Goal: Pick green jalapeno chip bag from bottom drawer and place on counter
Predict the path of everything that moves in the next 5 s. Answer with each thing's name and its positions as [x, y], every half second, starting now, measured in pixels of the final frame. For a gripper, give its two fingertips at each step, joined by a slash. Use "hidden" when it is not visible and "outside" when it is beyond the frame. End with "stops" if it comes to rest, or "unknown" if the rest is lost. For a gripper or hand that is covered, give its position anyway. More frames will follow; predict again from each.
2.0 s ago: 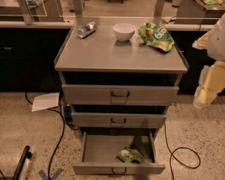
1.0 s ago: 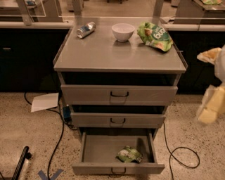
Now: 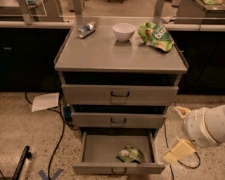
robot gripper with yellow fingers: [174, 108]/[163, 162] [175, 113]/[162, 166] [176, 130]/[158, 179] [174, 137]/[152, 179] [164, 140]/[143, 178] [161, 142]/[142, 179] [162, 147]/[142, 179] [157, 149]/[139, 179] [152, 149]/[137, 177] [148, 150]/[135, 176] [147, 147]/[133, 170]

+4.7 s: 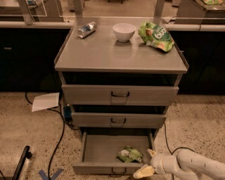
robot gripper with yellow fingers: [148, 150]/[134, 176] [146, 145]/[132, 167] [145, 143]/[130, 162] [144, 142]/[128, 158] [140, 143]/[124, 155] [135, 143]/[119, 154] [131, 145]/[116, 156] [128, 147]/[114, 159] [127, 148]/[114, 160] [124, 150]/[116, 159] [121, 152]/[117, 157]

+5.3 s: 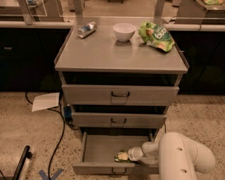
green jalapeno chip bag: [127, 157] [127, 157] [128, 157] [131, 152] [133, 144] [131, 146] [130, 148] [132, 143] [135, 132] [138, 123] [139, 117]
robot gripper with yellow fingers: [119, 153]/[118, 157] [120, 152]/[119, 157] [121, 152]/[120, 156] [126, 145]/[123, 151] [129, 137]/[125, 144] [129, 139]/[122, 147] [128, 141]/[121, 149] [129, 135]/[121, 144] [131, 125]/[123, 136] [133, 116]/[124, 128] [135, 109]/[125, 123]

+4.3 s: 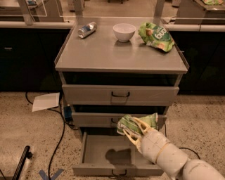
green jalapeno chip bag: [137, 125] [139, 119] [141, 113] [141, 102] [140, 81] [135, 69] [130, 58] [128, 50] [132, 46] [134, 40] [135, 37]
robot gripper with yellow fingers: [133, 118]/[124, 130] [134, 111]/[124, 124] [136, 105]/[125, 119] [135, 94]/[125, 108] [131, 73]/[122, 88] [127, 62]/[118, 77] [123, 51]/[115, 66] [120, 44]/[113, 59] [124, 40]/[117, 54] [128, 33]/[122, 46] [130, 30]/[124, 43]

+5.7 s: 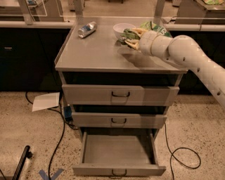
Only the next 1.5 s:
green jalapeno chip bag: [136, 37] [136, 37] [134, 44] [131, 51]
robot gripper with yellow fingers: [131, 29]/[125, 41] [130, 29]/[124, 42] [137, 23]/[122, 50] [143, 16]/[120, 57]

